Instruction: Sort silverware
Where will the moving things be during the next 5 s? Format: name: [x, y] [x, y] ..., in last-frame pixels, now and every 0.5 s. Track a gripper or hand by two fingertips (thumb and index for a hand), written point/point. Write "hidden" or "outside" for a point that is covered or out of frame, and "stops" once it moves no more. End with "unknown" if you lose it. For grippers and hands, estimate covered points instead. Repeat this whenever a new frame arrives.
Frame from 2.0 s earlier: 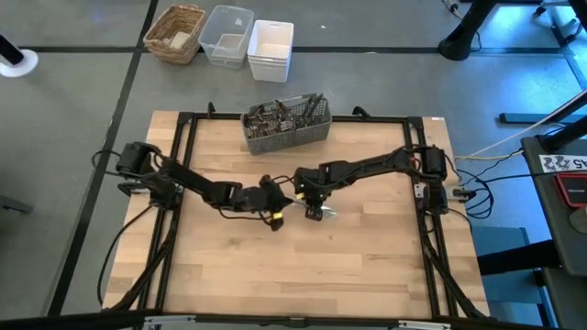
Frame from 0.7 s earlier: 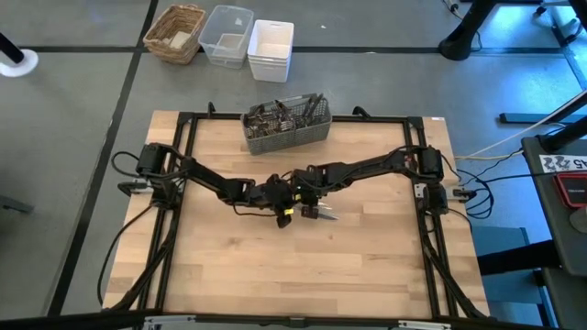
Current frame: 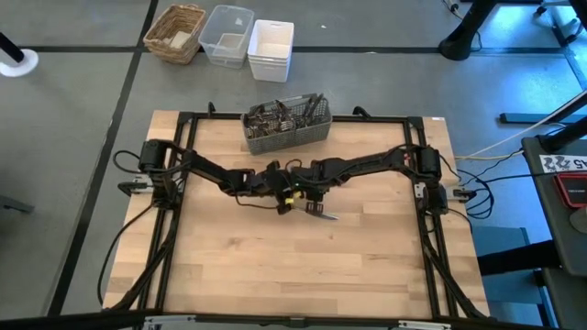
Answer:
silver table knife: [305, 192] [305, 183] [305, 179] [304, 178] [304, 177] [304, 177] [306, 178] [309, 179] [309, 181] [307, 182] [304, 184]
robot's left gripper: [297, 184]/[299, 190] [295, 174]/[297, 180] [290, 178]/[291, 184] [285, 180]/[286, 183] [285, 184]/[285, 184] [285, 184]/[285, 185] [285, 184]/[285, 185] [289, 183]/[289, 183] [294, 183]/[294, 184] [294, 181]/[295, 188] [289, 185]/[289, 192]
robot's right gripper: [311, 196]/[312, 190] [317, 180]/[317, 174] [311, 181]/[310, 175] [309, 180]/[308, 174] [308, 181]/[307, 175] [307, 180]/[306, 171] [313, 178]/[311, 168] [314, 181]/[314, 178] [315, 183]/[315, 183] [310, 186]/[310, 186] [308, 186]/[308, 186]

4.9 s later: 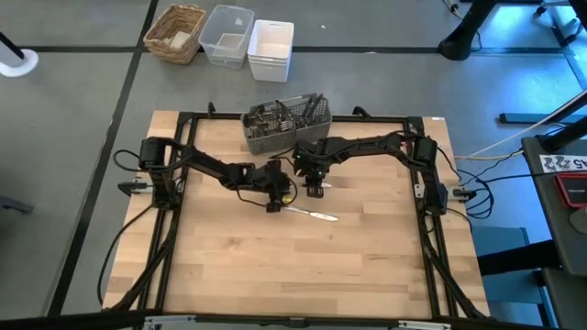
silver table knife: [305, 183] [303, 185] [302, 186] [303, 188] [304, 190] [303, 194] stops
robot's right gripper: [308, 186]/[308, 185] [308, 190]/[308, 189] [305, 192]/[305, 191] [304, 186]/[304, 185] [323, 195]/[323, 188] [323, 197]/[323, 187] [336, 194]/[335, 183] [352, 180]/[354, 170] [334, 186]/[337, 177] [343, 176]/[346, 167] [332, 203]/[332, 193]

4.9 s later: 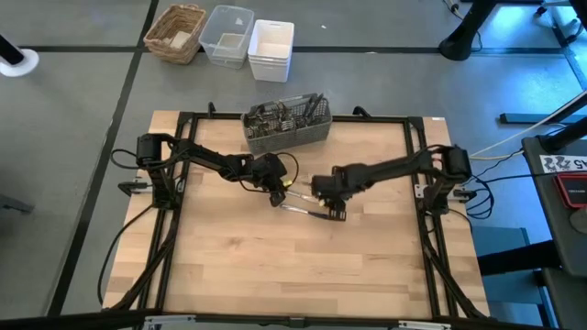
robot's right gripper: [334, 201]/[335, 191] [327, 207]/[328, 197] [325, 207]/[326, 197] [325, 201]/[326, 191] [325, 203]/[326, 196] [325, 199]/[325, 199] [325, 198]/[325, 198] [324, 208]/[324, 206] [325, 212]/[325, 204] [322, 202]/[322, 194] [319, 206]/[319, 198]

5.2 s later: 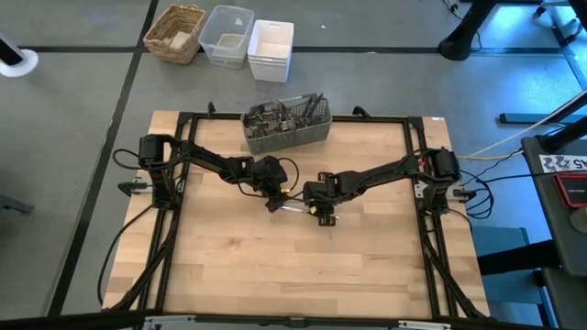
robot's right gripper: [321, 207]/[321, 199] [322, 207]/[322, 204] [318, 203]/[318, 199] [317, 207]/[317, 199] [317, 207]/[317, 199] [317, 208]/[317, 199] [317, 209]/[317, 201] [317, 209]/[317, 201] [317, 209]/[317, 201] [316, 209]/[316, 200] [310, 204]/[310, 195]

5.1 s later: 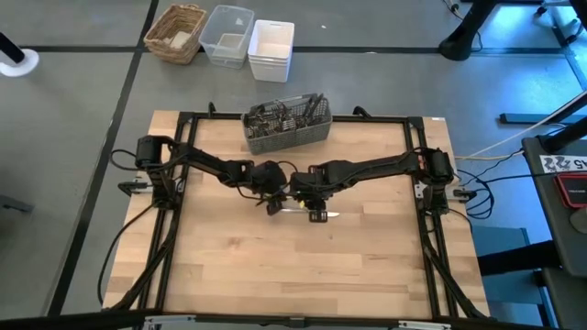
silver table knife: [305, 200] [305, 195] [305, 193] [305, 193] [305, 194] [305, 197] [305, 199] [310, 195] [316, 169] [319, 127] [326, 106]
robot's left gripper: [283, 198]/[284, 201] [286, 196]/[287, 198] [286, 197]/[287, 199] [286, 198]/[287, 199] [286, 199]/[287, 201] [287, 200]/[288, 201] [287, 200]/[288, 202] [290, 196]/[291, 198] [282, 175]/[282, 177] [262, 168]/[264, 170] [259, 172]/[261, 174]
robot's right gripper: [311, 204]/[311, 195] [317, 201]/[317, 192] [307, 199]/[306, 190] [310, 192]/[309, 184] [310, 190]/[308, 182] [307, 194]/[306, 186] [306, 193]/[306, 192] [317, 191]/[317, 191] [328, 164]/[328, 164] [333, 108]/[333, 108] [341, 92]/[341, 92]

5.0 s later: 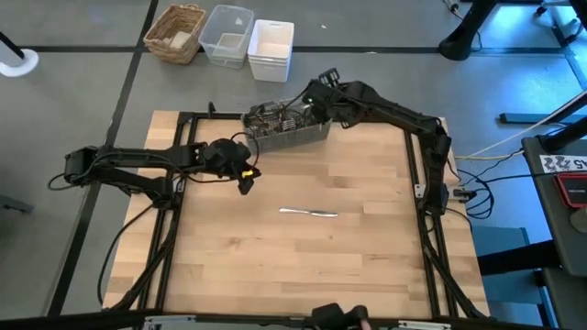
silver table knife: [327, 105] [322, 99] [313, 106] [312, 107] stops
human hand: [358, 328]/[363, 321] [332, 326]/[335, 312] [318, 320]/[324, 311] [316, 316]/[320, 310] [310, 320]/[315, 315] [308, 321]/[312, 314] [306, 319]/[310, 313] outside outside outside outside
robot's left gripper: [260, 172]/[261, 174] [260, 170]/[262, 173] [260, 170]/[262, 173] [260, 170]/[262, 173] [260, 170]/[262, 173] [260, 170]/[262, 173] [260, 170]/[262, 173] [261, 170]/[263, 172] [286, 187]/[286, 190] [303, 201]/[303, 204] [303, 206]/[303, 209]
robot's right gripper: [340, 93]/[340, 93] [330, 91]/[329, 91] [319, 103]/[318, 102] [318, 103]/[317, 102] [311, 106]/[310, 105] [310, 107]/[308, 106] [311, 109]/[305, 103] [320, 100]/[316, 90] [333, 185]/[334, 172] [335, 217]/[337, 206] [329, 220]/[331, 210]

